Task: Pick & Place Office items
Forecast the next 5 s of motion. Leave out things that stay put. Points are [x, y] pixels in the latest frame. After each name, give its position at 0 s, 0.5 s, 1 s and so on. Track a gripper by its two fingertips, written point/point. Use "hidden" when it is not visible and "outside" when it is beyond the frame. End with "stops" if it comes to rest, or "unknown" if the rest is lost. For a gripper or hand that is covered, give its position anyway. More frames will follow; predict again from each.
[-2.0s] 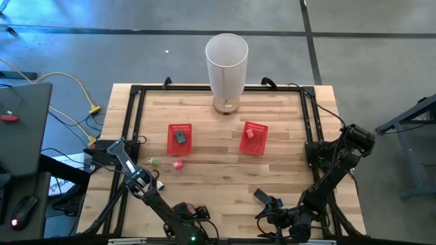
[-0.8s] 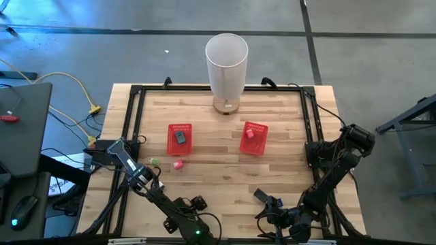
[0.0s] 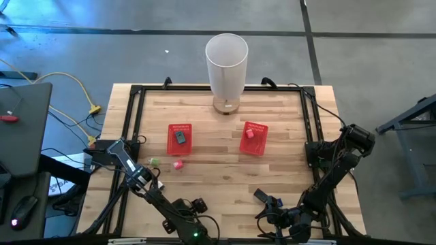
red rectangular block: [189, 209] [189, 209] [188, 212] [187, 215] [187, 215] [187, 216] [190, 216] [201, 221] [212, 225] [222, 224] [229, 215]
robot's left gripper: [176, 210]/[191, 200] [178, 210]/[189, 203] [179, 210]/[188, 206] [179, 210]/[188, 209] [179, 210]/[188, 210] [183, 210]/[193, 214] [188, 209]/[197, 214] [202, 213]/[209, 222] [216, 219]/[222, 231] [227, 207]/[235, 219] [246, 198]/[254, 211]
robot's right gripper: [258, 236]/[256, 219] [258, 236]/[256, 219] [258, 236]/[256, 219] [258, 236]/[256, 219] [258, 236]/[256, 219] [258, 236]/[256, 219] [258, 236]/[256, 219] [258, 236]/[256, 219] [248, 228]/[247, 211] [235, 224]/[232, 206] [233, 225]/[228, 206]

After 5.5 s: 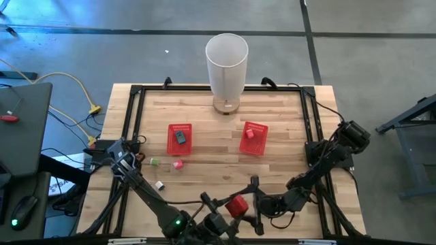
red rectangular block: [236, 206] [223, 214] [221, 221] [226, 216] [231, 210] [234, 207] stops
robot's left gripper: [238, 194]/[248, 206] [225, 203]/[233, 214] [225, 212]/[230, 222] [233, 208]/[236, 217] [239, 199]/[241, 208] [239, 197]/[241, 206] [238, 198]/[240, 207] [237, 198]/[240, 207] [237, 199]/[240, 207] [237, 199]/[239, 208] [238, 202]/[240, 211]
robot's right gripper: [232, 216]/[231, 197] [235, 215]/[234, 196] [239, 224]/[236, 205] [237, 220]/[236, 203] [231, 216]/[230, 200] [230, 213]/[229, 201] stops

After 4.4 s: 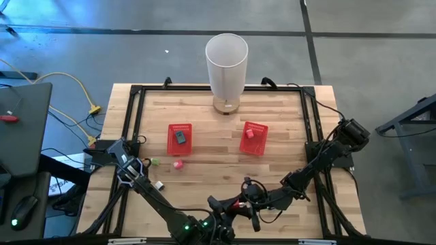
red rectangular block: [234, 206] [235, 206] [238, 204] [236, 201] [244, 196] [254, 190] [250, 181] [243, 172] [237, 168] [237, 164] [238, 159]
robot's left gripper: [237, 199]/[239, 208] [238, 201]/[240, 210] [239, 203]/[240, 214] [234, 205]/[238, 219] [232, 205]/[234, 223] [212, 176]/[216, 191] [197, 158]/[203, 172] [180, 139]/[190, 151] [189, 139]/[196, 152] [208, 144]/[209, 160] [201, 138]/[202, 154]
robot's right gripper: [229, 209]/[228, 203] [229, 210]/[228, 204] [229, 209]/[229, 203] [229, 206]/[229, 201] [239, 200]/[240, 195] [255, 193]/[257, 188] [249, 182]/[251, 178] [237, 171]/[239, 167] [231, 169]/[233, 165] [232, 167]/[233, 162] [236, 161]/[237, 156]

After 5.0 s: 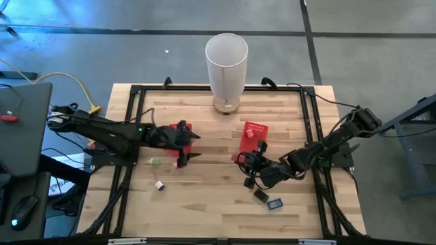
red rectangular block: [238, 159] [246, 144] [250, 140] hidden hidden hidden hidden hidden hidden [251, 142] [251, 142]
robot's left gripper: [201, 138]/[202, 154] [196, 138]/[197, 153] [196, 144]/[196, 159] [195, 152]/[194, 168] [195, 152]/[194, 168] [195, 153]/[194, 168] [195, 152]/[194, 168] [195, 153]/[194, 167] [195, 153]/[195, 168] [197, 153]/[197, 168] [205, 159]/[204, 174]
robot's right gripper: [236, 161]/[237, 156] [244, 146]/[246, 142] [253, 137]/[256, 134] [252, 144]/[254, 141] [252, 148]/[254, 145] [250, 148]/[254, 141] [248, 144]/[253, 137] [253, 145]/[258, 138] [264, 163]/[268, 155] [275, 181]/[279, 171] [286, 210]/[285, 199]

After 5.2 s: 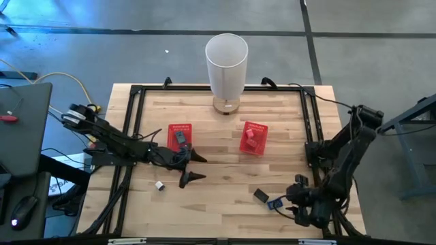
robot's right gripper: [287, 209]/[287, 198] [286, 208]/[287, 197] [284, 208]/[285, 197] [282, 208]/[281, 197] [281, 205]/[280, 195] [279, 206]/[278, 196] [278, 208]/[277, 197] stops

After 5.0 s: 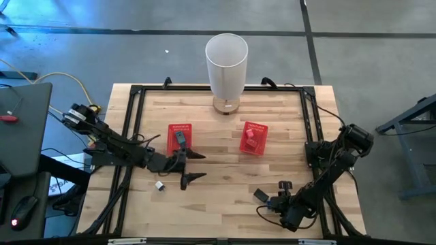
blue rectangular block: [273, 203] [273, 205] [265, 211] [240, 206] [227, 199] [224, 189] [224, 186] stops
robot's left gripper: [206, 158]/[207, 174] [205, 165]/[210, 182] [215, 178]/[217, 189] [219, 187]/[219, 198] [220, 190]/[219, 202] [218, 185]/[221, 202] [220, 179]/[224, 196] [222, 178]/[224, 191] stops
robot's right gripper: [278, 207]/[278, 200] [278, 211]/[278, 204] [271, 217]/[269, 210] [246, 209]/[244, 202] [232, 202]/[229, 195] [228, 191]/[227, 184] [227, 186]/[226, 179] [227, 186]/[226, 179] [227, 185]/[226, 178] [227, 187]/[226, 180] [228, 190]/[225, 178]

